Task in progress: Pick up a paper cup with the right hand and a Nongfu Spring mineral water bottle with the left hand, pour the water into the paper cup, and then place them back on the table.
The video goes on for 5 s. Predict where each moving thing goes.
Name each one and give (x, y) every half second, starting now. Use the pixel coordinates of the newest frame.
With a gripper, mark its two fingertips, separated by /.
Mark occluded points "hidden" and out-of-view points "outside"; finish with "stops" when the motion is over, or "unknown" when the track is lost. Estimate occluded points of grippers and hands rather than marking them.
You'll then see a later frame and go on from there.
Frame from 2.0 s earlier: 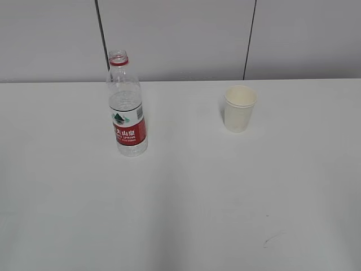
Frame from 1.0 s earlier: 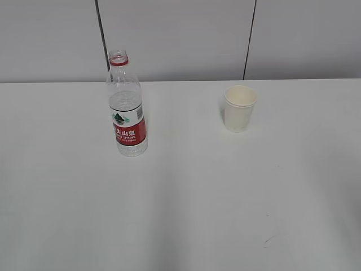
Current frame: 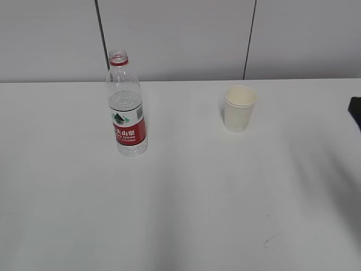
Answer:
white paper cup: (240, 108) (240, 108) (240, 108) (240, 108) (238, 108) (235, 107) (231, 105) (231, 102) (239, 99) (238, 102) (235, 106)
robot's right gripper: (353, 104)/outside (276, 131)/(308, 117) (253, 128)/(280, 117) (241, 120)/(265, 111) (224, 117)/(247, 109) (223, 110)/(246, 102) (224, 109)/(240, 103) (216, 101)/(232, 92) (224, 101)/(240, 91) (223, 105)/(239, 95) (218, 113)/(233, 101)

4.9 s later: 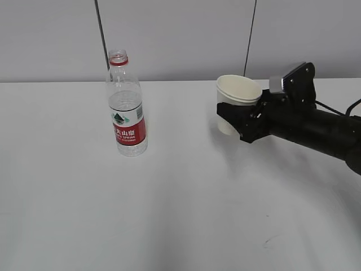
clear water bottle with red label: (127, 108) (127, 108) (127, 108) (127, 108) (127, 108) (127, 108) (127, 108) (126, 108) (125, 108) (121, 106) (105, 96)
white paper cup: (236, 105) (233, 110) (232, 111) (232, 110) (232, 110) (233, 112) (233, 112) (233, 112) (233, 112) (230, 113) (212, 118)
robot's left gripper: outside outside outside outside/(3, 99) (56, 125)/(87, 130) (94, 114)/(124, 122) (115, 112)/(144, 120) (124, 114)/(150, 121) (130, 113)/(147, 118) (130, 112)/(145, 117) (106, 103)/(121, 108)
robot's right gripper: (220, 109)/(236, 98) (216, 116)/(230, 104) (217, 115)/(231, 102) (217, 114)/(232, 102) (217, 115)/(232, 103) (217, 116)/(232, 104) (218, 116)/(232, 104) (218, 116)/(232, 104) (218, 116)/(232, 104) (218, 117)/(232, 105) (193, 128)/(207, 115)

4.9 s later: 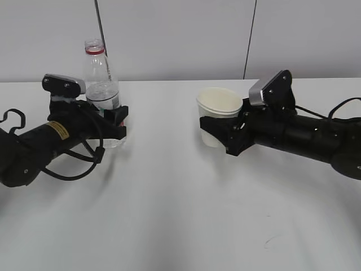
clear water bottle with red label: (104, 99) (107, 83) (109, 72) (109, 73) (108, 74) (107, 73) (108, 66) (109, 62) (110, 60) stops
white paper cup: (218, 117) (179, 121) (165, 123) (162, 120) (160, 117) (159, 116) (159, 116) (159, 117) (159, 121) stops
robot's left gripper: (109, 104)/(124, 108) (108, 87)/(123, 95) (112, 68)/(125, 81) (113, 66)/(123, 83) (113, 63)/(122, 80) (113, 58)/(121, 76) (113, 50)/(121, 69) (113, 44)/(121, 63) (113, 40)/(120, 59) stops
robot's right gripper: (201, 123)/(215, 110) (159, 132)/(173, 118) (152, 127)/(166, 114) (149, 125)/(163, 111) (147, 122)/(160, 108) (146, 121)/(159, 106) (146, 121)/(159, 106) (147, 122)/(160, 108) (148, 127)/(160, 112) (148, 129)/(160, 114) (148, 126)/(161, 112)

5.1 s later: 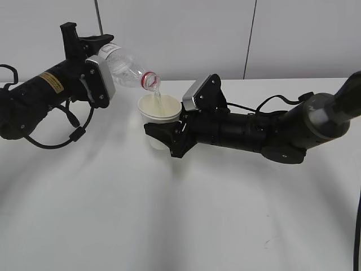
white paper cup: (160, 121) (160, 121) (159, 121) (159, 121) (159, 122) (159, 124) (159, 123) (161, 120) (163, 117) (181, 111) (210, 103)
robot's left gripper: (113, 40)/(119, 59) (113, 40)/(119, 59) (113, 41)/(118, 60) (113, 42)/(118, 61) (113, 42)/(117, 61) (113, 42)/(117, 60) (113, 42)/(117, 60) (113, 42)/(117, 60) (116, 42)/(125, 61) (110, 55)/(125, 67) (109, 66)/(125, 72)
robot's right gripper: (148, 126)/(161, 112) (149, 127)/(161, 111) (148, 127)/(161, 110) (149, 127)/(161, 111) (148, 129)/(161, 113) (148, 130)/(160, 113) (148, 130)/(160, 113) (148, 130)/(160, 113) (150, 123)/(164, 108) (167, 113)/(181, 100) (210, 99)/(225, 90)

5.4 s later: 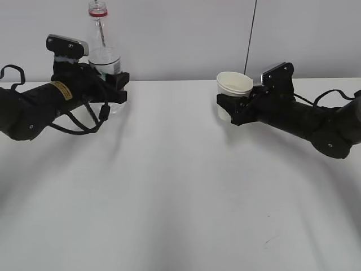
clear water bottle with red label: (105, 62) (109, 63) (112, 64) (112, 64) (112, 64) (112, 64) (112, 64) (113, 67) (116, 77) (119, 87) (120, 92)
white paper cup: (233, 97) (232, 101) (231, 105) (230, 110) stops
robot's left gripper: (112, 70)/(127, 75) (118, 71)/(133, 77) (118, 71)/(133, 77) (118, 71)/(133, 77) (118, 71)/(133, 77) (118, 71)/(133, 77) (118, 71)/(133, 77) (118, 73)/(133, 78) (119, 85)/(133, 88) (124, 95)/(139, 99) (121, 95)/(142, 101)
robot's right gripper: (222, 99)/(237, 91) (222, 102)/(236, 93) (221, 108)/(235, 99) (219, 113)/(235, 103) (218, 114)/(237, 103) (219, 116)/(237, 105) (222, 124)/(241, 113) (233, 132)/(253, 122) (247, 126)/(269, 115) (245, 125)/(267, 113) (245, 125)/(266, 112)

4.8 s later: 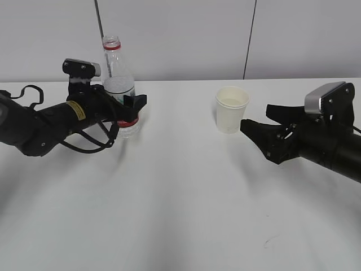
robot's left gripper: (122, 92)/(143, 98) (119, 109)/(140, 115) (103, 113)/(125, 118) (68, 113)/(96, 121) (42, 143)/(73, 151) (1, 149)/(32, 160) outside outside outside stops
robot's right gripper: (245, 124)/(266, 112) (244, 125)/(265, 113) (244, 128)/(265, 116) (235, 157)/(258, 143) (244, 170)/(267, 150) (235, 175)/(260, 158) (293, 124)/(325, 106) outside outside outside outside

